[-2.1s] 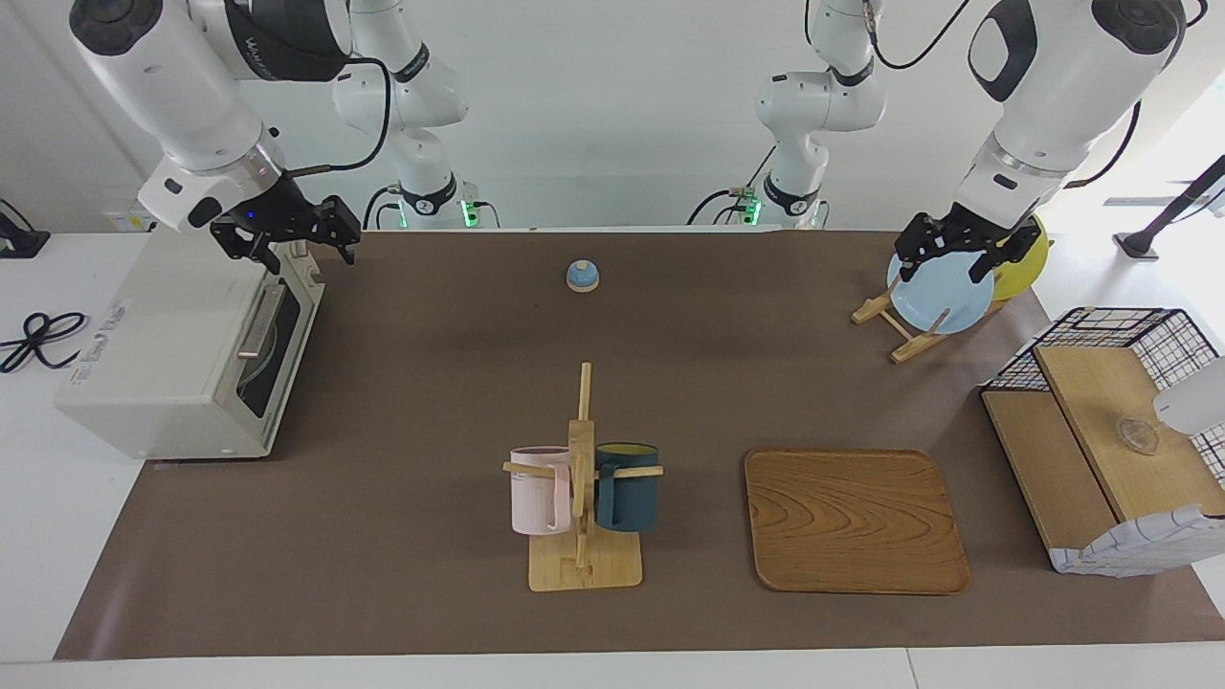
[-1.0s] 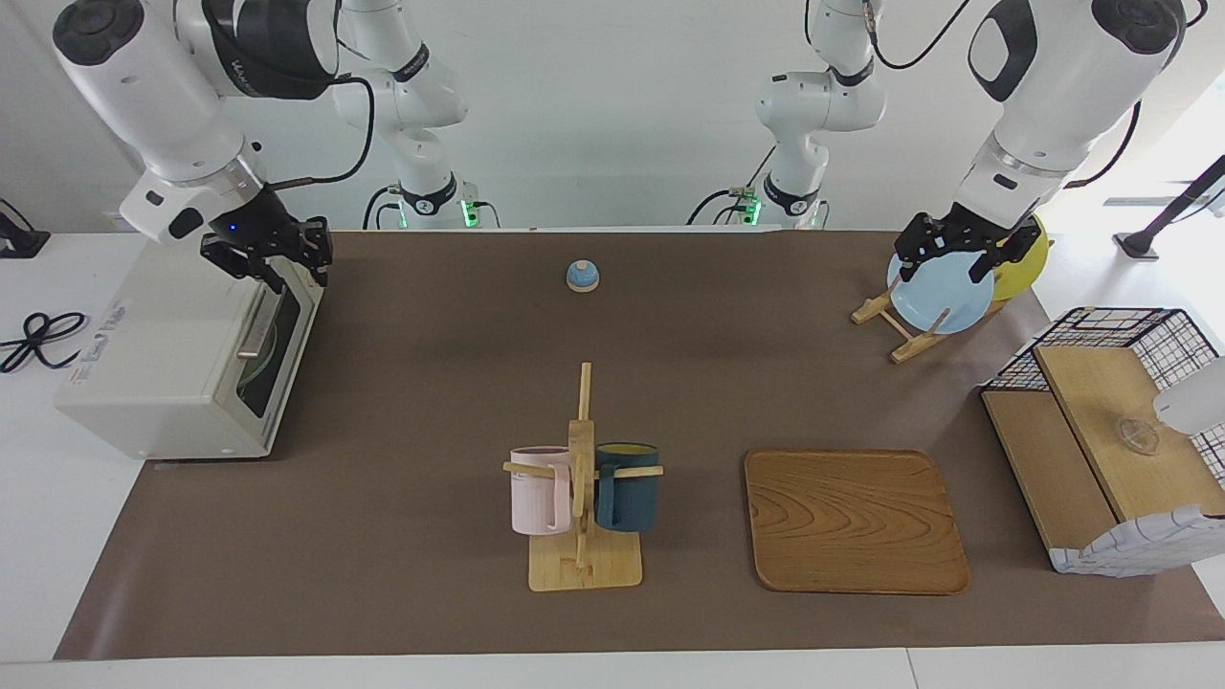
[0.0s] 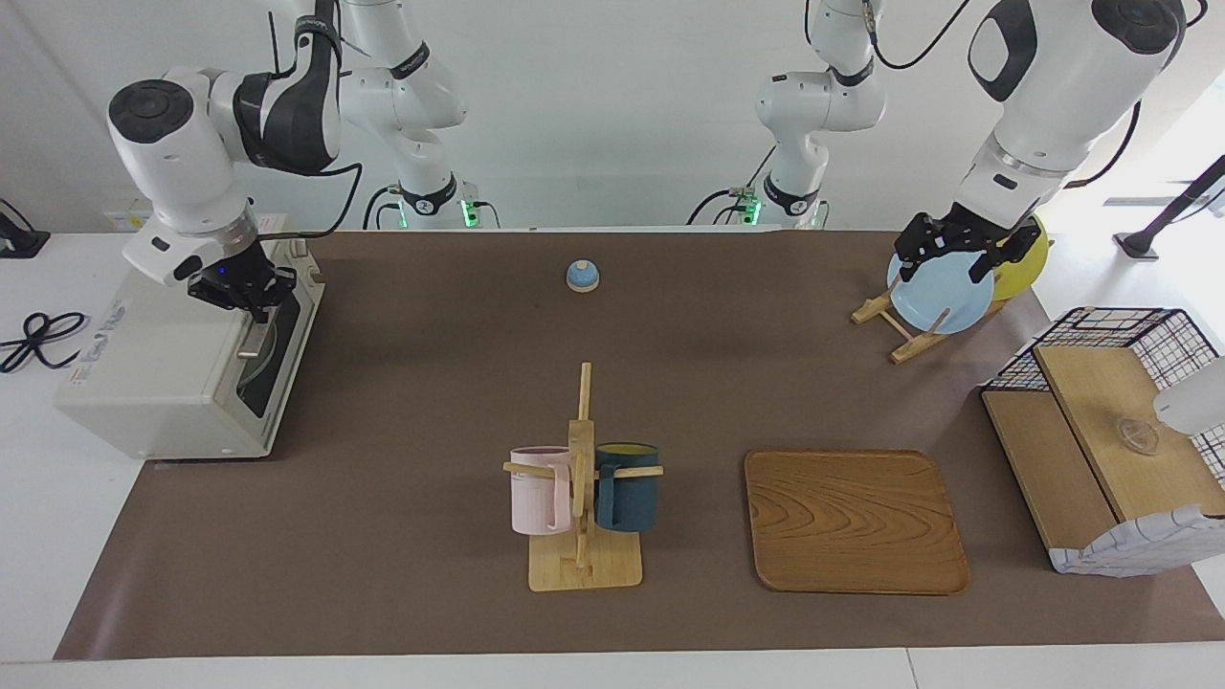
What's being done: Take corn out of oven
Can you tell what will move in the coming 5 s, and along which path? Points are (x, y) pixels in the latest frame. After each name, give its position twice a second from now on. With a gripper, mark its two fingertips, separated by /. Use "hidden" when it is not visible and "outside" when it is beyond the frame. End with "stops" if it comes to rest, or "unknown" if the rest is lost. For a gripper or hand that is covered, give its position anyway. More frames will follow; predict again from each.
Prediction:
toaster oven door: (274, 354) (274, 354) (285, 355) (295, 355) (306, 357) (322, 364) (332, 370) stops
light green plate: hidden hidden hidden hidden (244, 347) (255, 348) (265, 351) stops
yellow corn cob: hidden hidden hidden hidden (244, 339) (257, 341) (269, 343) (278, 346) stops
robot's right gripper: (259, 319)/(260, 319) (259, 322)/(260, 322) (261, 323)/(261, 323) (288, 327)/(289, 327) (339, 345)/(339, 345) (364, 360)/(365, 360) (381, 374)/(381, 374) (390, 382)/(391, 381) (389, 376)/(390, 376) (351, 356)/(364, 355) (319, 347)/(335, 347)

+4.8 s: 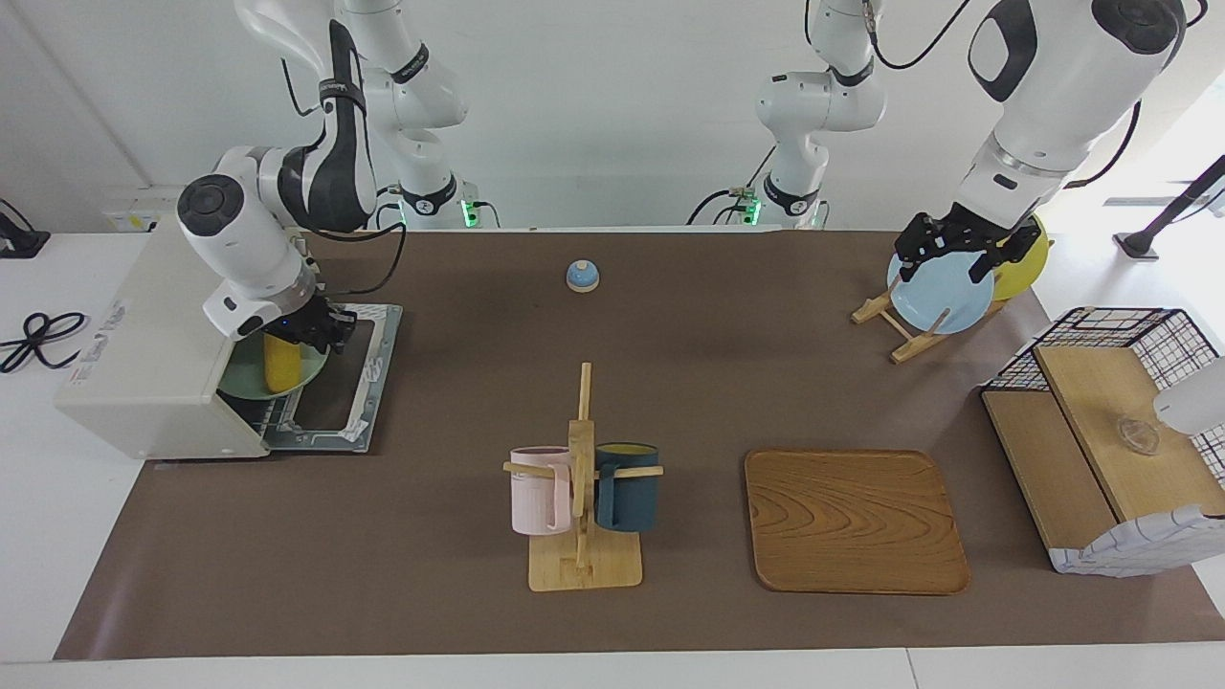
light green plate: (272, 354) (273, 354) (273, 349) (290, 351) (378, 345) (483, 346) (545, 357) (554, 370) stops
yellow corn cob: (281, 346) (281, 345) (283, 341) (304, 341) (369, 341) (479, 344) (540, 356) (545, 367) (551, 367) stops
robot's left gripper: (909, 277)/(974, 277) (909, 277)/(974, 277) (909, 277)/(974, 277) (909, 277)/(974, 277) (909, 277)/(974, 277) (909, 277)/(974, 277) (909, 277)/(974, 277) (909, 276)/(974, 276) (909, 276)/(974, 276) (902, 276)/(967, 277) (836, 290)/(900, 294)
robot's right gripper: (324, 350)/(339, 350) (322, 345)/(338, 345) (326, 347)/(335, 347) (336, 340)/(338, 340) (432, 327)/(434, 326) (526, 325)/(528, 325) (603, 352)/(604, 352) (604, 366)/(606, 366) (604, 372)/(614, 373) (577, 360)/(607, 360) (448, 322)/(482, 322)

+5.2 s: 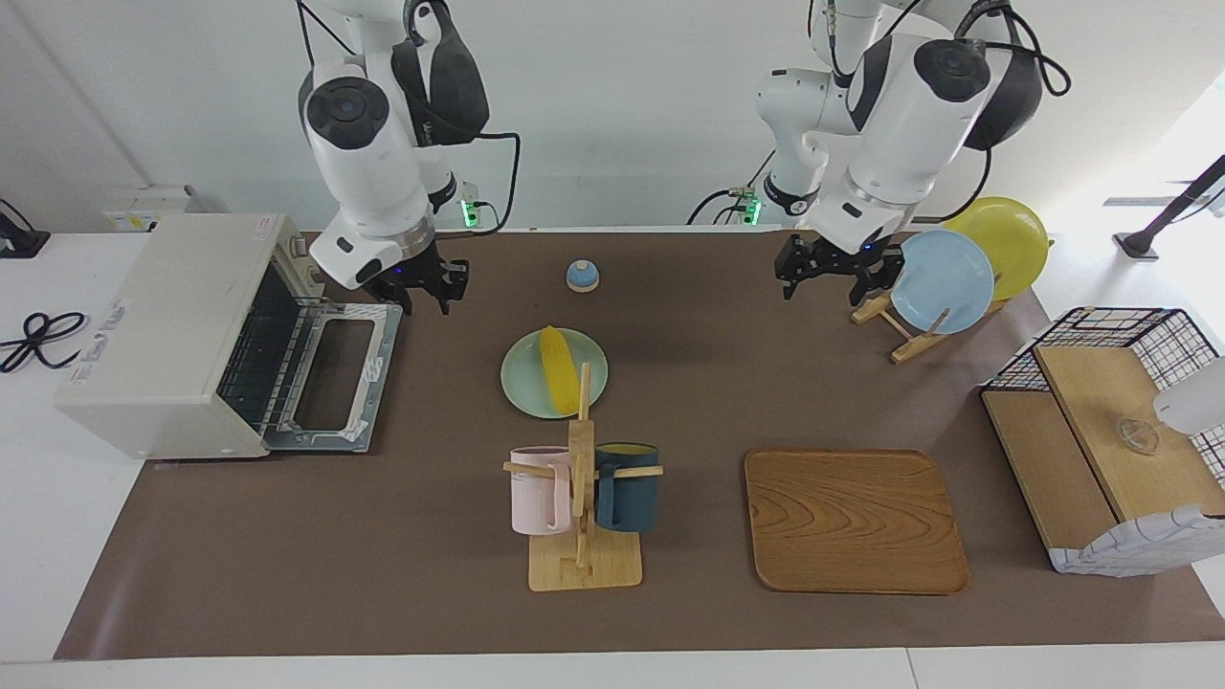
yellow corn cob: (559, 371) (559, 371) (559, 371) (559, 371) (559, 371) (559, 371) (559, 371) (565, 372) (661, 385) (815, 436) (871, 477)
robot's left gripper: (794, 296)/(856, 301) (655, 321)/(711, 325) (573, 335)/(626, 337) (543, 370)/(594, 368) (539, 377)/(590, 374) (536, 375)/(585, 372) (539, 381)/(583, 378) (546, 384)/(574, 382) (645, 396)/(675, 393) (818, 440)/(849, 438) (870, 516)/(903, 514)
robot's right gripper: (412, 312)/(447, 311) (372, 272)/(412, 271) (337, 250)/(407, 246) (327, 256)/(394, 249) (312, 258)/(379, 253) (304, 263)/(372, 259) (299, 265)/(366, 259) (292, 265)/(360, 260) (292, 265)/(360, 260) (292, 265)/(360, 260) (326, 278)/(373, 273)

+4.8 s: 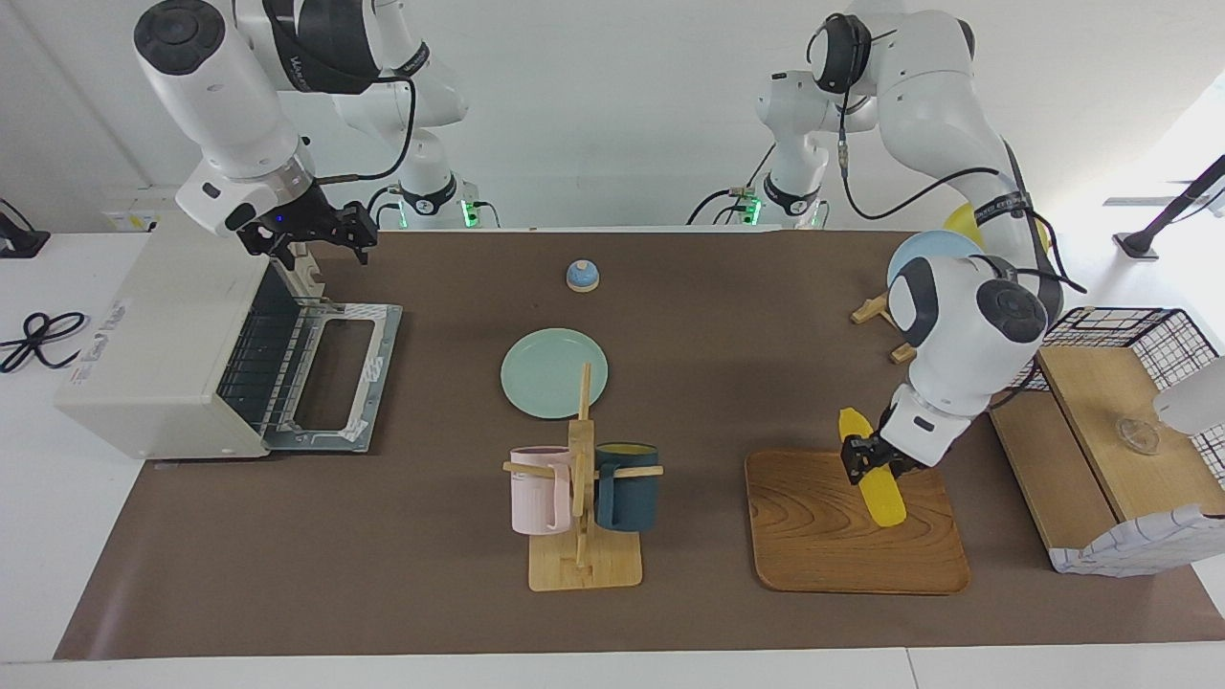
toaster oven door: (339, 375) (339, 375) (339, 375) (339, 375) (337, 373) (320, 365) (277, 354) stops
yellow corn cob: (871, 467) (872, 488) (872, 509) (873, 528) stops
robot's left gripper: (857, 482)/(889, 480) (864, 527)/(896, 526) (862, 537)/(893, 536) (856, 535)/(913, 534) (885, 482)/(946, 480) (925, 374)/(990, 370) (943, 308)/(1008, 304) (922, 264)/(984, 260) (907, 270)/(970, 269) stops
robot's right gripper: (293, 265)/(361, 260) (398, 311)/(416, 308) (426, 354)/(426, 354) (406, 352)/(407, 352) (398, 352)/(398, 352) (369, 328)/(370, 328) (267, 300)/(267, 300) (269, 280)/(270, 280) (324, 256)/(324, 256) (307, 257)/(351, 253) (296, 257)/(364, 250)

